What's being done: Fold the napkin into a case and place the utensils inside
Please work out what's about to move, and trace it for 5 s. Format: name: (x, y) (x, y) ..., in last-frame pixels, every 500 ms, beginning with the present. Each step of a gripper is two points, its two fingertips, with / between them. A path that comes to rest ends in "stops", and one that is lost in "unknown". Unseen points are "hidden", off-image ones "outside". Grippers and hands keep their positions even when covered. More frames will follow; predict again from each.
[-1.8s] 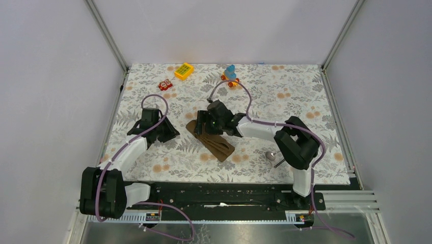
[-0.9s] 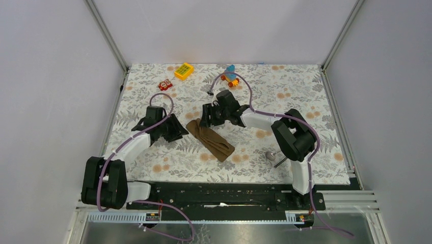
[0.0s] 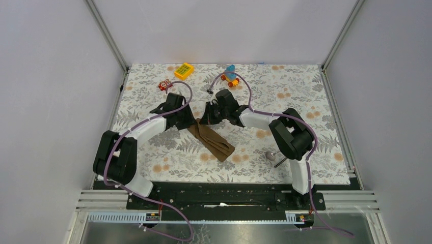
robot's right gripper: (200, 123)/(200, 123) (202, 123)/(202, 123) (201, 123)/(201, 123) (200, 123)/(200, 123) (196, 129)/(196, 129) (193, 131)/(193, 131) (197, 127)/(200, 128) (193, 132)/(193, 132) (196, 132)/(198, 133) (201, 130)/(201, 130) (195, 128)/(195, 128)

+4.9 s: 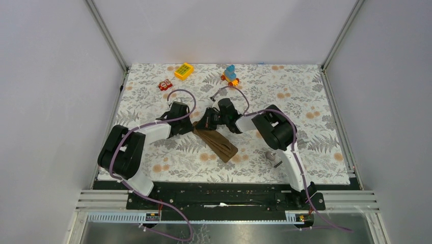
robot's left gripper: (193, 129)/(193, 129) (191, 126)/(192, 125) (195, 129)/(199, 127) (198, 148)/(206, 143) (205, 150)/(210, 144) (208, 151)/(210, 148) (209, 150)/(210, 149) (212, 149)/(212, 149) (208, 150)/(209, 150) (199, 131)/(199, 130) (206, 140)/(206, 140)
robot's right gripper: (195, 128)/(195, 128) (203, 127)/(204, 127) (198, 132)/(201, 132) (211, 143)/(221, 133) (218, 149)/(225, 138) (219, 154)/(225, 143) (221, 151)/(222, 149) (217, 150)/(217, 150) (214, 154)/(216, 152) stops

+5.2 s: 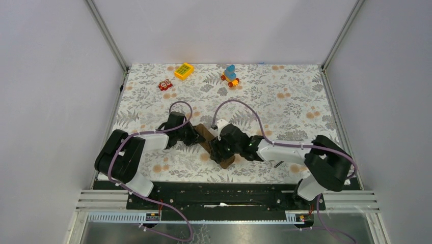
robot's left gripper: (204, 139)/(204, 139) (203, 139)/(203, 139) (200, 133)/(202, 131) (195, 121)/(196, 121) (194, 128)/(195, 128) (189, 130)/(189, 130) (191, 131)/(192, 131) (193, 130)/(194, 130) (195, 127)/(195, 127) (199, 129)/(199, 128) (184, 120)/(185, 119)
robot's right gripper: (211, 157)/(221, 150) (213, 150)/(215, 150) (215, 155)/(218, 154) (207, 142)/(212, 139) (208, 143)/(210, 142) (200, 136)/(200, 136) (197, 133)/(197, 133) (196, 131)/(196, 131) (201, 127)/(202, 127) (207, 149)/(216, 143) (208, 153)/(217, 142)

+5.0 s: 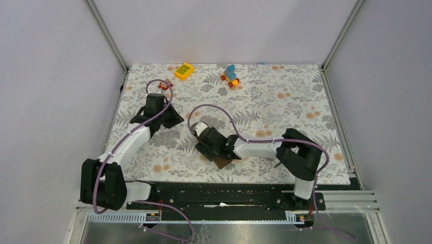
brown cloth napkin: (212, 146) (211, 144) (209, 151) (214, 151) (219, 147) (220, 145) (221, 144) (221, 144) (205, 142) (190, 142) (189, 142)
robot's left gripper: (183, 120)/(184, 120) (177, 126)/(178, 126) (175, 124)/(176, 124) (181, 127)/(189, 123) (206, 136)/(213, 132) (207, 135)/(214, 132) (206, 125)/(214, 122) (202, 125)/(211, 122) (197, 128)/(209, 125) (167, 133)/(182, 123) (175, 147)/(186, 137)
robot's right gripper: (208, 153)/(217, 142) (210, 148)/(210, 148) (202, 141)/(202, 141) (217, 149)/(217, 149) (232, 131)/(239, 130) (238, 156)/(239, 155) (232, 143)/(237, 143) (235, 153)/(240, 152) (226, 158)/(231, 157) (189, 157)/(196, 156) (206, 154)/(211, 152)

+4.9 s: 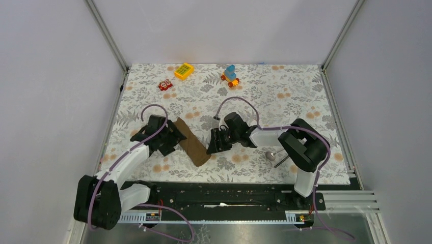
brown cloth napkin: (192, 142) (172, 133) (157, 123) (154, 115) (150, 103) (149, 100) stops
dark-handled fork: (288, 156) (288, 156) (288, 156) (288, 156) (288, 156) (288, 156) (288, 156) (288, 156) (288, 156) (290, 151) (263, 140)
robot's left gripper: (175, 148)/(186, 138) (162, 133)/(176, 122) (160, 145)/(172, 133) (164, 140)/(171, 130) (168, 113)/(171, 105) (184, 108)/(192, 95) (206, 125)/(217, 121) (207, 131)/(218, 129) (207, 132)/(217, 131) (205, 134)/(217, 132) (232, 141)/(243, 149)
robot's right gripper: (207, 153)/(213, 152) (170, 134)/(171, 134) (181, 122)/(189, 118) (208, 125)/(218, 123) (216, 132)/(226, 130) (228, 132)/(244, 129) (277, 143)/(291, 154) (287, 151)/(294, 158) (290, 154)/(295, 158) (298, 145)/(298, 145) (263, 138)/(263, 138)

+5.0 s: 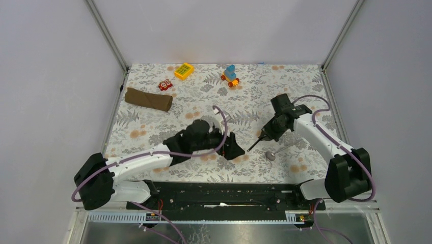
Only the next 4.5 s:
dark-handled fork: (260, 140) (250, 140) (245, 138) (242, 137) (226, 130) (221, 131) (223, 128) (220, 120) (218, 114) (216, 110)
robot's left gripper: (233, 141)/(244, 150) (236, 139)/(246, 154) (237, 137)/(245, 150) (242, 138)/(242, 138) (210, 111)/(210, 111) (211, 121)/(212, 121) (210, 120)/(213, 120) (218, 130)/(220, 128) (223, 127)/(225, 125) (224, 124)/(225, 123)
robot's right gripper: (261, 138)/(261, 138) (245, 137)/(245, 137) (241, 137)/(241, 137) (240, 133)/(244, 143) (238, 135)/(248, 132) (236, 137)/(241, 134) (236, 140)/(236, 140) (232, 127)/(232, 127) (229, 123)/(229, 123) (228, 123)/(228, 123)

